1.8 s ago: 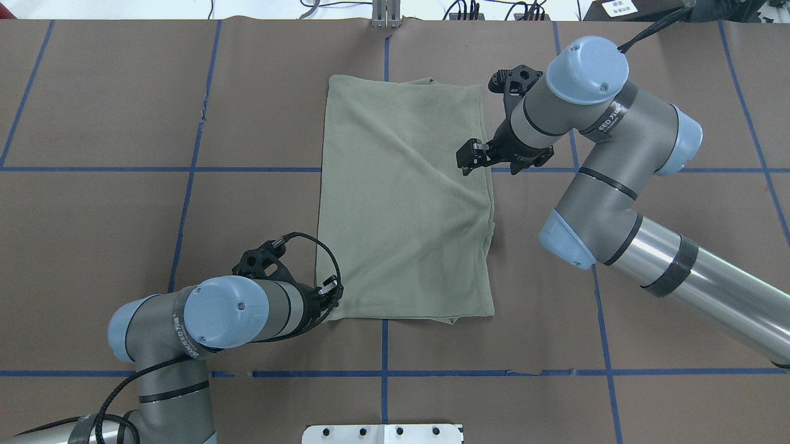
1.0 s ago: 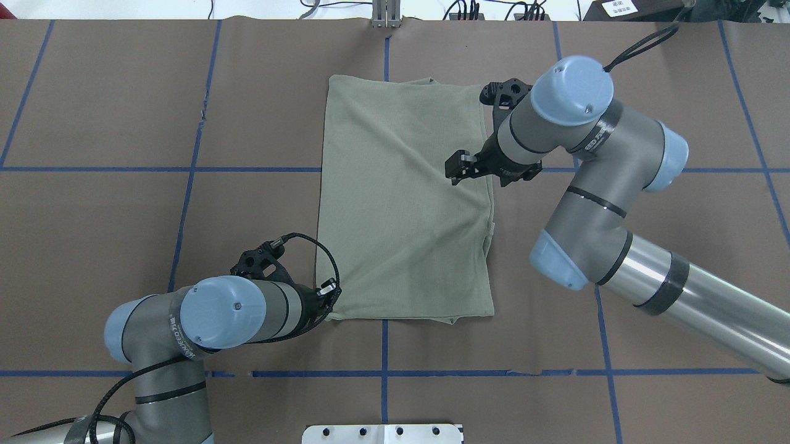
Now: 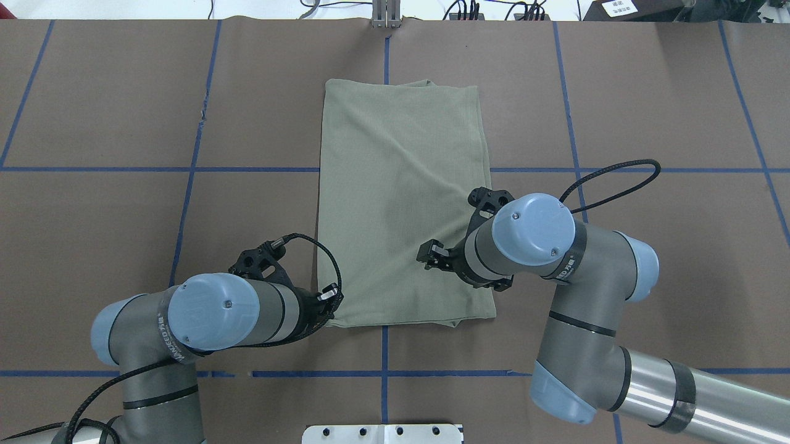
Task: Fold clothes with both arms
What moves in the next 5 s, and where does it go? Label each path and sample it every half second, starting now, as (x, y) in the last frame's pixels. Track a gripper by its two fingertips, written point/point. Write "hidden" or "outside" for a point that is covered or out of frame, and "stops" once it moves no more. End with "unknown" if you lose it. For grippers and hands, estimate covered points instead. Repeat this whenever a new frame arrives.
olive green shirt: (406, 205) (406, 206) (406, 206) (406, 206) (406, 206) (407, 209) (407, 210) (406, 230) (404, 273) (399, 257) (400, 228)
robot's left gripper: (329, 313)/(330, 313) (330, 314)/(331, 314) (331, 314)/(332, 313) (332, 314)/(333, 313) (332, 313)/(333, 312) (331, 312)/(332, 311) (333, 312)/(334, 312) (341, 335)/(342, 334) (341, 388)/(342, 387) (323, 352)/(325, 351) (318, 241)/(319, 240)
robot's right gripper: (428, 263)/(472, 280) (442, 286)/(484, 308) (442, 297)/(482, 322) (444, 301)/(483, 325) (448, 305)/(478, 323) (456, 314)/(468, 321) (457, 313)/(459, 314) (462, 322)/(464, 323) (474, 365)/(476, 366) (457, 321)/(459, 323) (444, 235)/(446, 236)

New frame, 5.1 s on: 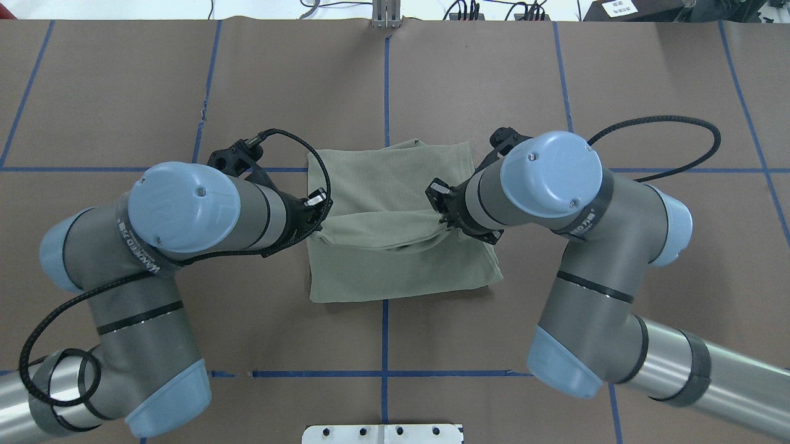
olive green shirt: (400, 223) (397, 214) (395, 209) stops
robot's left gripper: (316, 228)/(317, 227) (317, 186)/(318, 185) (317, 149)/(318, 148) (278, 127)/(303, 110) (240, 129)/(279, 107) (191, 121)/(234, 104) (180, 115)/(223, 98) (176, 113)/(219, 96) (170, 107)/(213, 90) (156, 99)/(200, 83) (50, 84)/(99, 85)
robot's right gripper: (444, 221)/(445, 222) (438, 169)/(439, 170) (435, 154)/(436, 155) (430, 122)/(453, 138) (418, 114)/(457, 139) (391, 171)/(435, 185) (382, 204)/(426, 206) (372, 171)/(415, 171) (373, 145)/(414, 145) (383, 106)/(426, 104) (504, 75)/(549, 71)

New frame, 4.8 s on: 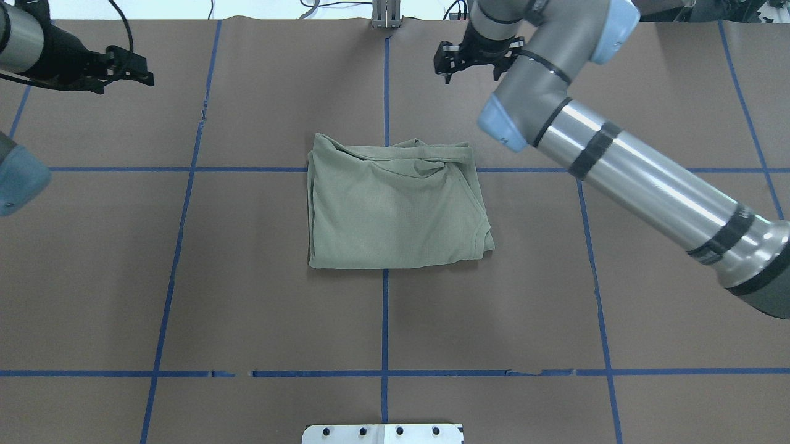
robot's left gripper: (101, 88)/(147, 81) outside/(9, 102) outside outside outside outside outside outside outside outside outside
robot's right gripper: (451, 81)/(495, 77) (601, 80)/(647, 74) (761, 122)/outside outside outside outside outside outside outside outside outside

